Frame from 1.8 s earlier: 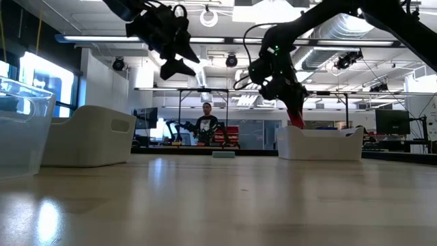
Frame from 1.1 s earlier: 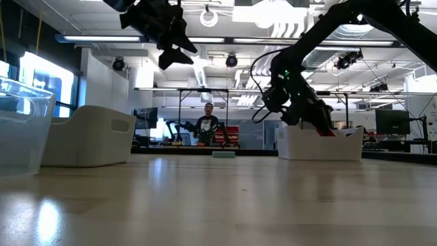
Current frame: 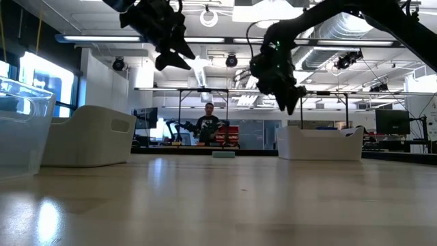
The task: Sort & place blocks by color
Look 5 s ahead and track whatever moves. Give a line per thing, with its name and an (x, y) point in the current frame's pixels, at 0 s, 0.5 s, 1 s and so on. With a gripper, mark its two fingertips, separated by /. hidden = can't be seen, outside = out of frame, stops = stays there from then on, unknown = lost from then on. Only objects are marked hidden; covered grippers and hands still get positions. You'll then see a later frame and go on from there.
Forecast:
pale green block: (223, 154) (223, 154) (223, 154) (223, 154) (223, 154) (224, 154) (226, 154) (227, 154) (223, 119) (220, 84) (209, 61)
robot's left gripper: (190, 67)/(194, 59) (182, 69)/(186, 62) (176, 56)/(180, 48) (175, 55)/(180, 47) (176, 55)/(180, 47) (176, 55)/(180, 47) (176, 55)/(180, 47) (174, 57)/(179, 48) (174, 56)/(179, 46) (174, 56)/(180, 46) (179, 52)/(186, 39)
robot's right gripper: (285, 113)/(292, 116) (239, 95)/(245, 100) (218, 90)/(221, 93) (220, 123)/(220, 124) (226, 143)/(224, 143) (227, 151)/(225, 151) (229, 158)/(228, 158) (233, 157)/(233, 157) (230, 123)/(232, 124) (225, 87)/(227, 87) (213, 64)/(214, 64)

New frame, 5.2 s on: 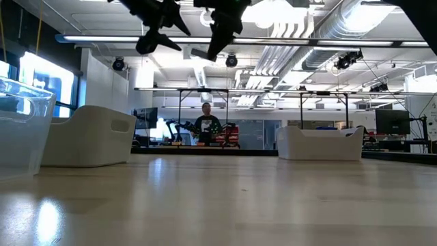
pale green block: (203, 55) (195, 40) (190, 31) (189, 33) (179, 38) (138, 51) (102, 79) (89, 97) hidden hidden hidden
robot's left gripper: (181, 49)/(188, 36) (185, 43)/(193, 28) (186, 43)/(194, 28) (189, 37)/(192, 33) (182, 41)/(183, 38) (130, 48)/(131, 45) (89, 77)/(89, 75) (81, 101)/(81, 99) (81, 103)/(82, 97) (137, 32)/(134, 15) outside
robot's right gripper: (211, 60)/(211, 58) (202, 47)/(203, 46) (196, 37)/(198, 35) (196, 37)/(197, 36) (198, 40)/(201, 39) (206, 45)/(208, 44) (206, 45)/(207, 44) (206, 46)/(208, 44) (209, 48)/(211, 47) (218, 52)/(220, 53) (214, 48)/(220, 54)

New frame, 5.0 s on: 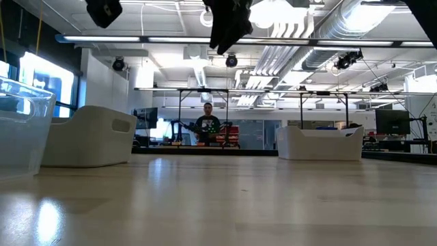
robot's left gripper: outside (125, 3)/outside (111, 21)/(97, 4) (97, 26)/(84, 12) stops
robot's right gripper: (214, 48)/(220, 54) (207, 41)/(214, 49) (202, 29)/(211, 39) (217, 32)/(224, 40) (253, 15)/(255, 19) (283, 41)/(285, 46) (301, 61)/(304, 70) (316, 86)/(318, 95) (326, 83)/(326, 92) (339, 94)/(339, 102) (338, 92)/(339, 100)

